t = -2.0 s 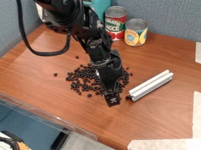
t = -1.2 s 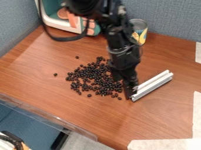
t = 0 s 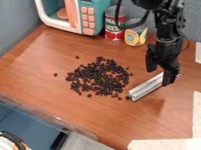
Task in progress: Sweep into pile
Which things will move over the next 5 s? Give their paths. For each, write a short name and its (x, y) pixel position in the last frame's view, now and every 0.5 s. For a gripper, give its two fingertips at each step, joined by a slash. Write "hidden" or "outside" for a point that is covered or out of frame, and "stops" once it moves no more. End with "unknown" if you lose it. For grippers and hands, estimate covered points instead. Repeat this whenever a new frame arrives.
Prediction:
silver aluminum bar: (151, 85) (151, 85) (151, 85) (153, 86) (159, 87) (160, 89) (152, 98) (140, 99) (122, 95) (108, 91) (93, 86)
black beans: (98, 77) (98, 77) (98, 77) (98, 77) (98, 77) (98, 77) (98, 77) (98, 77) (97, 77) (96, 75) (93, 74)
black robot gripper: (150, 71)/(166, 85) (151, 73)/(167, 89) (144, 81)/(160, 97) (146, 85)/(155, 95) (150, 85)/(158, 94) (151, 88)/(159, 97) (143, 96)/(151, 106) (133, 96)/(140, 106) (115, 92)/(123, 102) (102, 89)/(109, 98) (87, 85)/(95, 94)

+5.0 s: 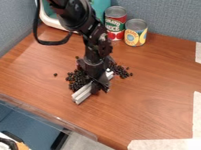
silver aluminum bar: (93, 86) (89, 85) (94, 80) (121, 68) (140, 65) (148, 66) (152, 57) (162, 73) (153, 76) (135, 75) (119, 73)
black beans: (93, 74) (91, 74) (91, 74) (91, 74) (91, 74) (92, 74) (92, 74) (92, 74) (92, 74) (91, 74) (89, 74)
black robot gripper: (87, 85)/(95, 94) (82, 83)/(91, 92) (86, 79)/(95, 87) (114, 67)/(122, 75) (133, 65)/(142, 72) (142, 66)/(151, 72) (146, 58)/(155, 64) (156, 74)/(165, 80) (148, 78)/(158, 83) (130, 78)/(140, 82) (113, 75)/(124, 78)

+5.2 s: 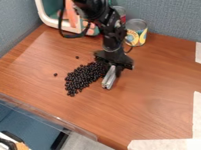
silver aluminum bar: (112, 71) (99, 72) (89, 72) (84, 69) (108, 56) (125, 56) (122, 58) (112, 59) (99, 61) (89, 65) (93, 58)
black beans: (88, 74) (83, 73) (78, 73) (73, 74) (73, 74) (73, 74) (73, 74) (72, 74) (71, 74) stops
black robot gripper: (106, 74)/(118, 77) (93, 75)/(105, 77) (83, 75)/(94, 78) (78, 72)/(89, 75) (103, 59)/(113, 62) (119, 59)/(129, 62) (116, 62)/(126, 64) (107, 63)/(118, 64) (93, 65)/(104, 66) (83, 69)/(95, 70) (87, 61)/(99, 62)

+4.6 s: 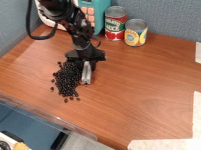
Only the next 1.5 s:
silver aluminum bar: (87, 66) (94, 56) (116, 61) (130, 71)
black robot gripper: (81, 70)/(93, 71) (88, 59)/(100, 60) (110, 64)/(122, 66) (123, 73)/(134, 78)

